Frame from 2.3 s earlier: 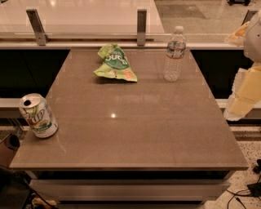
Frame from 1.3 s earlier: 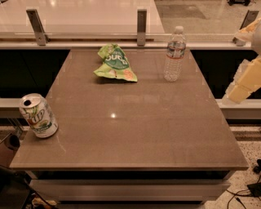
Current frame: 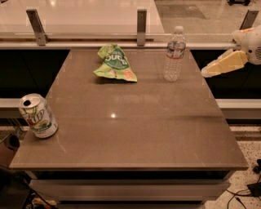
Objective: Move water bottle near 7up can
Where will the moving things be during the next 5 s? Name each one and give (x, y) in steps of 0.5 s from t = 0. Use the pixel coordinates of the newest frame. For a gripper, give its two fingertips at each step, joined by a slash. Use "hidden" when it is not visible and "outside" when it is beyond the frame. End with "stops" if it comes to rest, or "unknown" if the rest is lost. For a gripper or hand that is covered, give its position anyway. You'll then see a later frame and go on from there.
clear plastic water bottle: (175, 55) (175, 55) (175, 55) (175, 55) (175, 54) (176, 53) (175, 53) (175, 53) (173, 52) (172, 48) (166, 47)
robot gripper: (204, 73)/(233, 35) (193, 67)/(222, 35) (183, 60)/(210, 34) (176, 55)/(202, 32) (173, 49)/(190, 32) (172, 44)/(181, 34) (171, 44)/(179, 34) (170, 44)/(178, 34) (168, 42)/(176, 33) (167, 38)/(175, 27) (161, 38)/(169, 26)

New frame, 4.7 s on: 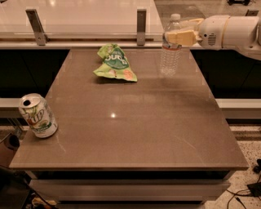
clear plastic water bottle: (171, 47) (163, 48) (155, 52) (146, 59) (138, 65) (129, 68) (123, 72) (115, 76) (107, 80) (102, 81) (96, 82)
robot gripper: (166, 37)/(175, 26) (158, 39)/(167, 27) (149, 44)/(157, 31) (139, 51)/(147, 36) (130, 58)/(137, 42) (120, 61)/(128, 44) (113, 65)/(121, 47) (104, 69)/(113, 51) (96, 73)/(106, 55) (90, 74)/(100, 56) (84, 75)/(94, 57)

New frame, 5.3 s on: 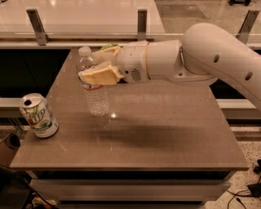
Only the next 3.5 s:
clear plastic water bottle: (93, 82) (86, 86) (73, 101) (73, 102) (73, 102) (73, 101) (74, 100) (74, 99)
robot gripper: (80, 76)/(90, 57) (72, 80)/(81, 61) (57, 96)/(68, 75) (57, 98)/(68, 76) (57, 97)/(67, 77) (57, 96)/(68, 76) (58, 108)/(76, 69) (58, 120)/(84, 62)

